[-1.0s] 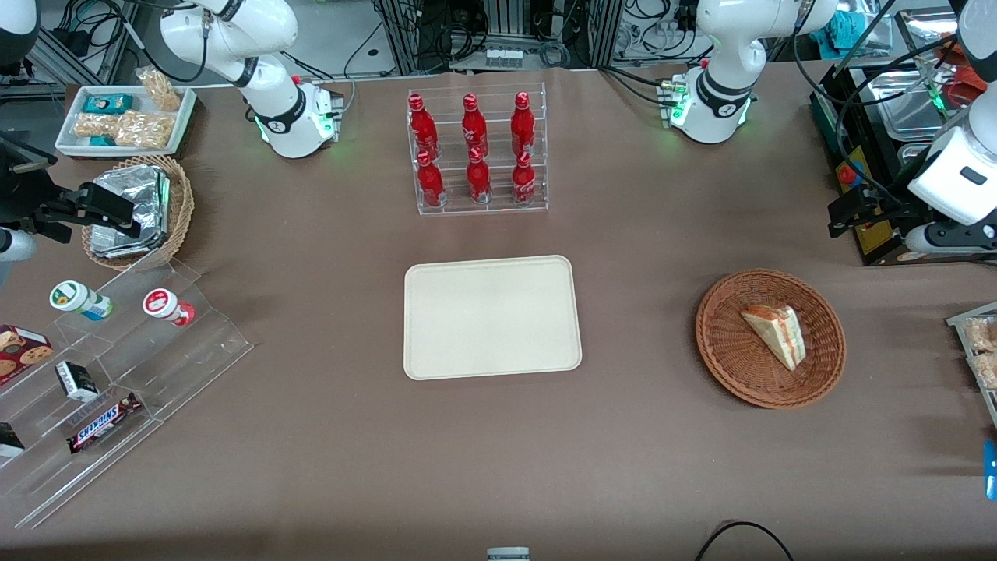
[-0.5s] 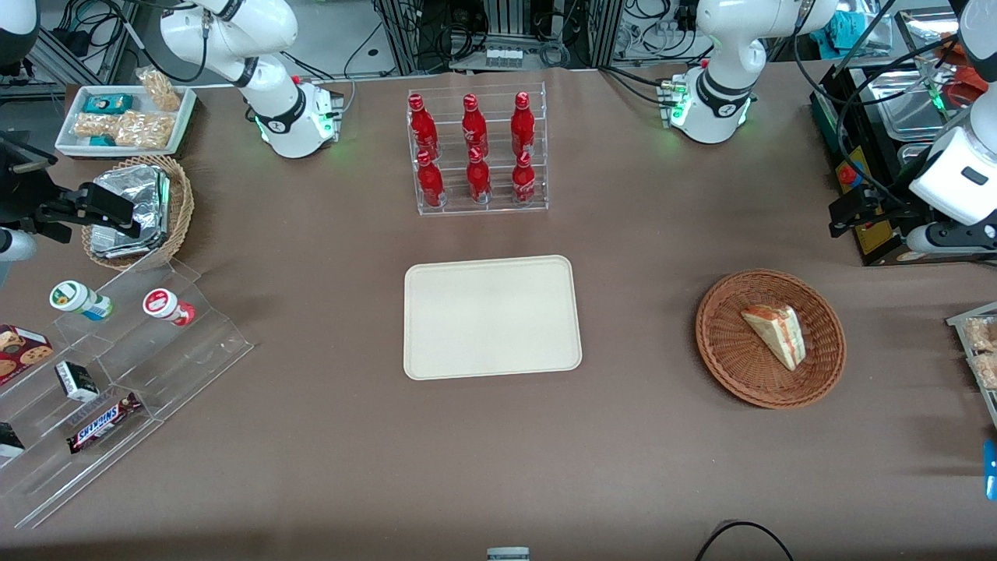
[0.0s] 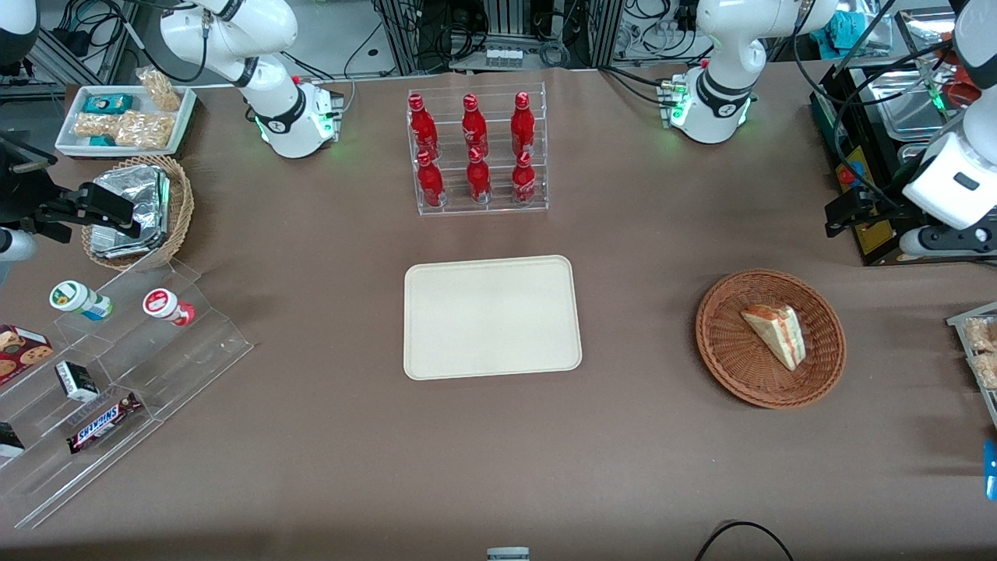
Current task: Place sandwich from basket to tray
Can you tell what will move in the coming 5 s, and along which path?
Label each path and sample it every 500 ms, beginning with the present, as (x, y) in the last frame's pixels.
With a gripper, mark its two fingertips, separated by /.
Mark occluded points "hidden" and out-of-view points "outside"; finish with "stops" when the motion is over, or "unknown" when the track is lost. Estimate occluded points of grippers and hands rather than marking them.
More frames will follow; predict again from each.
triangular sandwich: (777, 333) (777, 333) (777, 333) (777, 333) (774, 334) (742, 328) (619, 332) (517, 319) (502, 317) (492, 315) (492, 315)
gripper: (830, 232)/(894, 230) (812, 266)/(868, 264) (785, 313)/(831, 307) (776, 332)/(806, 307) (771, 333)/(783, 322) (745, 315)/(753, 314) (614, 312)/(621, 312) (509, 303)/(515, 302) (489, 303)/(497, 302) (471, 305)/(509, 299) (527, 288)/(573, 273)

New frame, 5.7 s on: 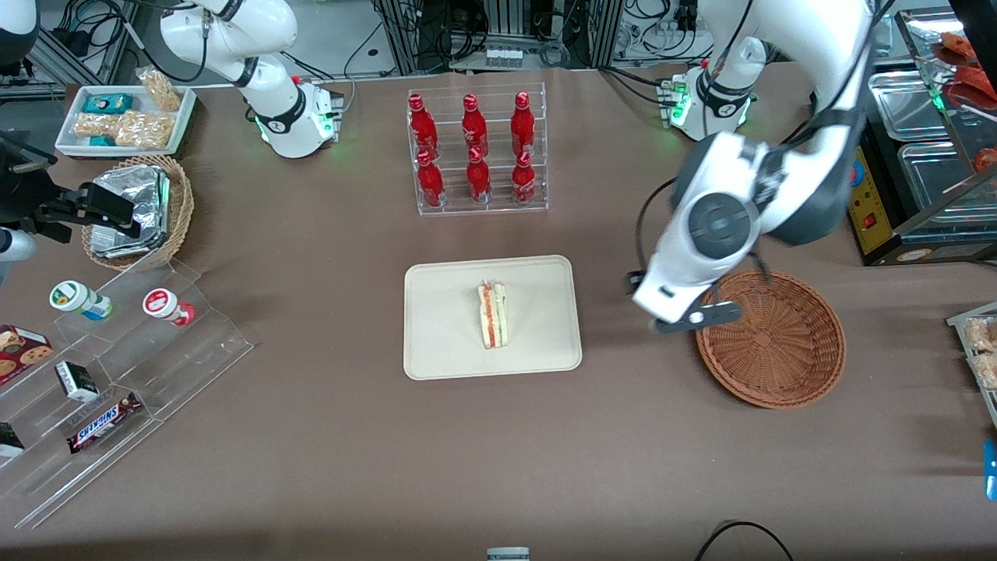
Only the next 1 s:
gripper: (643, 288)/(693, 278) (709, 252)/(763, 249) (778, 223)/(837, 230)

